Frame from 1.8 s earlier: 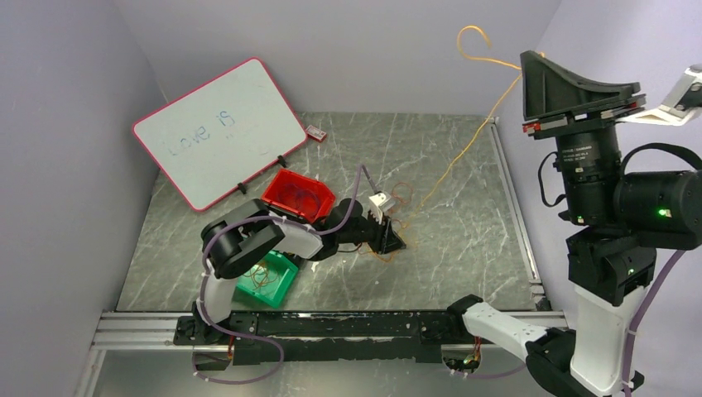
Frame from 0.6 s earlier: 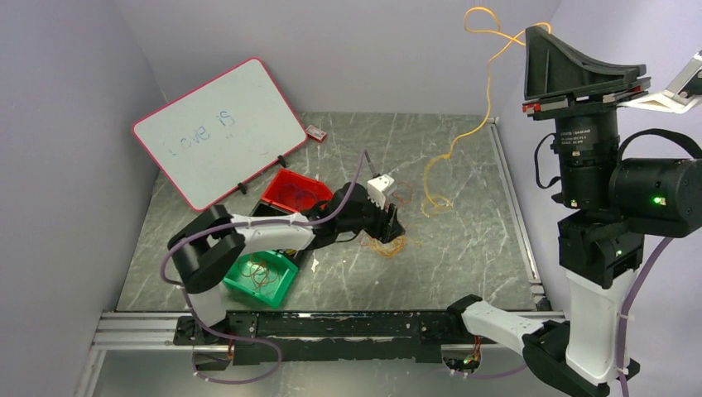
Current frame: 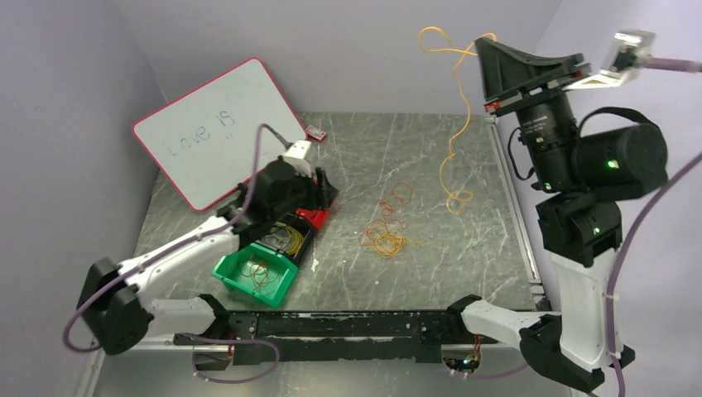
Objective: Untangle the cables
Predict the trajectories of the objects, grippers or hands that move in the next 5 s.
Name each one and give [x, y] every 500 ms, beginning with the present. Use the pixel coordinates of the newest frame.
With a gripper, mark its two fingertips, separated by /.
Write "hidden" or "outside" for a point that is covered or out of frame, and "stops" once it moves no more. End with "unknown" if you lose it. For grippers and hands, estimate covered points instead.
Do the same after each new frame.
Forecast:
yellow cable: [456, 115] [401, 128] [347, 140] [295, 163] [281, 174] [272, 160] [262, 147] [258, 179] [268, 212] [269, 216] [272, 225]
robot's left gripper: [320, 187]/[337, 192] [236, 179]/[257, 176] [208, 187]/[230, 182] [184, 201]/[208, 193] [178, 207]/[202, 198] [179, 208]/[202, 199] stops
robot's right gripper: [479, 37]/[479, 37] [416, 61]/[416, 61] [350, 91]/[350, 91] [308, 106]/[308, 106] [277, 134]/[277, 134] [275, 108]/[275, 108] [259, 84]/[259, 84] [254, 135]/[254, 135] [269, 182]/[269, 182] [272, 174]/[272, 174] [266, 193]/[266, 193]

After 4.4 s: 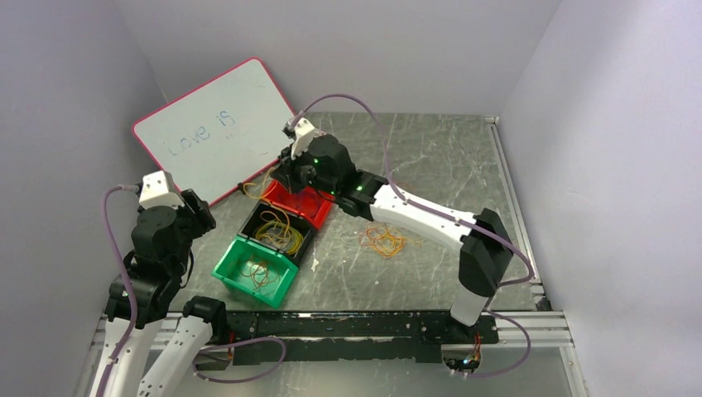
yellow cable: [269, 215] [272, 224] [275, 232] stops
yellow cable: [387, 243] [387, 243] [387, 243] [387, 243] [387, 243] [387, 243] [387, 243] [387, 243] [387, 243] [391, 218] [390, 208]
robot's left gripper: [182, 209]/[205, 202] [184, 209]/[206, 202] [186, 207]/[208, 201] [186, 207]/[208, 201] [192, 206]/[216, 201] [219, 196]/[241, 195] [286, 214]/[304, 218] [287, 211]/[306, 214] [286, 210]/[304, 212] [297, 200]/[318, 207] [354, 173]/[370, 192]
robot's right gripper: [272, 174]/[272, 174] [266, 188]/[266, 188] [272, 225]/[272, 225] [280, 233]/[281, 231] [275, 227]/[282, 215] [327, 215]/[340, 206] [395, 220]/[407, 219] [396, 232]/[404, 231] [395, 233]/[397, 233] [397, 200]/[397, 200] [404, 174]/[404, 174]

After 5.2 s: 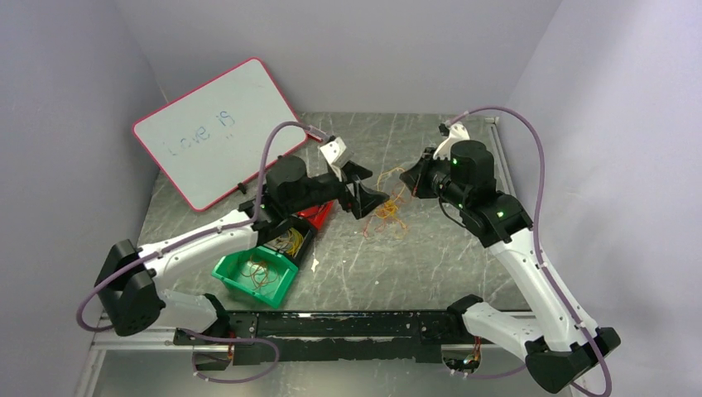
yellow cable: [389, 203] [391, 199] [392, 192] [394, 173] [393, 162] [391, 153] [380, 150] [316, 179] [291, 187] [275, 182] [271, 192]
robot's left gripper: [374, 175]/[389, 197] [390, 181]/[405, 203] [400, 192]/[405, 200] [398, 215]/[401, 219] [374, 213]/[387, 229] [332, 193]/[353, 208] [251, 192]/[280, 192] [217, 196]/[247, 191] [198, 205]/[228, 198] [197, 209]/[227, 202] [196, 210]/[225, 203]
robot's right gripper: [403, 175]/[403, 175] [399, 170]/[399, 170] [399, 159]/[399, 159] [410, 136]/[410, 136] [439, 111]/[439, 111] [446, 101]/[446, 101] [405, 104]/[405, 104] [320, 138]/[320, 138] [292, 125]/[292, 125] [270, 124]/[270, 124] [269, 146]/[269, 146]

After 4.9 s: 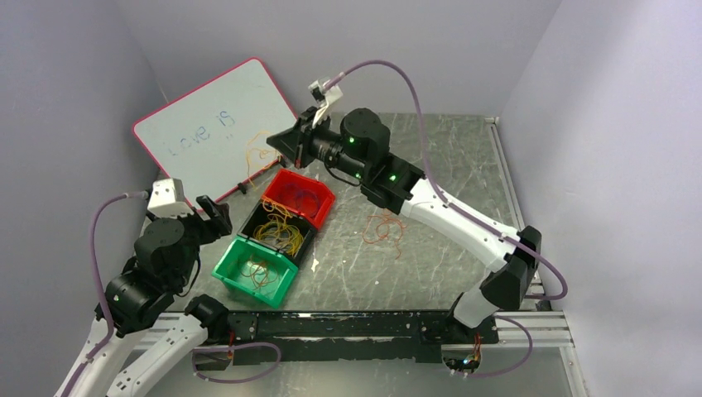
yellow cable: [271, 190] [274, 210] [279, 219] [277, 229] stops
robot's left gripper: [196, 210]/[225, 203] [196, 210]/[225, 204] [199, 209]/[228, 204] [200, 208]/[229, 203] [201, 208]/[230, 203] [213, 206]/[243, 203] [244, 207]/[272, 207] [261, 208]/[286, 210] stops
robot's right gripper: [268, 140]/[268, 140] [280, 181]/[280, 181] [286, 196]/[286, 196] [283, 220]/[283, 220] [279, 225]/[285, 221] [297, 210]/[307, 204] [375, 193]/[389, 191] [385, 207]/[398, 205] [379, 204]/[389, 202] stops

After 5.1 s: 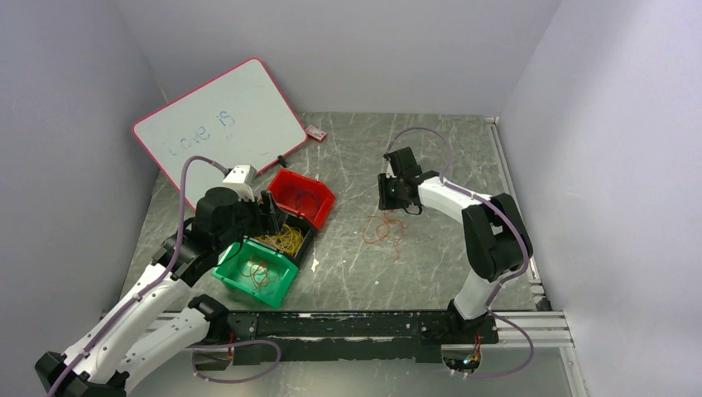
thin orange cable: [393, 202] [392, 201] [390, 194] [383, 182] [367, 183] [348, 190] [341, 190] [335, 189] [330, 188] [331, 188] [327, 175]
robot's left gripper: [262, 211]/[285, 213] [262, 212]/[285, 213] [272, 203]/[296, 208] [291, 184]/[312, 193] [299, 180]/[317, 192] [307, 176]/[321, 188] [314, 179]/[324, 185] [315, 176]/[315, 176] [307, 161]/[307, 161] [313, 151]/[313, 151] [312, 117]/[312, 117]
robot's right gripper: [380, 207]/[388, 207] [385, 209]/[385, 209] [384, 184]/[384, 184] [382, 159]/[382, 159] [364, 165]/[364, 165] [336, 179]/[336, 179] [330, 177]/[330, 177] [330, 181]/[330, 181] [347, 186]/[355, 184] [347, 198]/[361, 185] [339, 194]/[356, 176]

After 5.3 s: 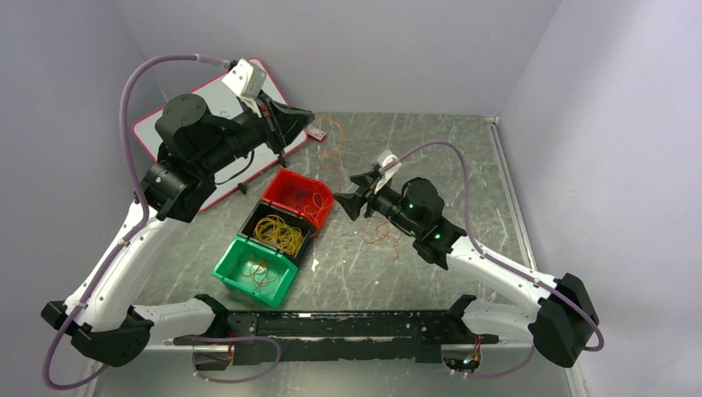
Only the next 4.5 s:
thin orange cable: [325, 167] [331, 181] [339, 186] [322, 214] [276, 237] [263, 246] [261, 252] [259, 257] [256, 264] [256, 267]
robot's left gripper: [313, 115]/[314, 116] [297, 126]/[297, 126] [256, 169]/[283, 175] [229, 179]/[259, 179] [186, 179]/[216, 176] [167, 181]/[197, 177] [173, 184]/[204, 180] [179, 185]/[210, 181] stops
robot's right gripper: [333, 193]/[349, 178] [343, 180]/[343, 180] [352, 156]/[352, 156] [316, 184]/[316, 184] [269, 208]/[269, 208] [231, 212]/[231, 212] [242, 235]/[242, 235] [259, 234]/[259, 234] [246, 236]/[246, 236] [251, 250]/[251, 250]

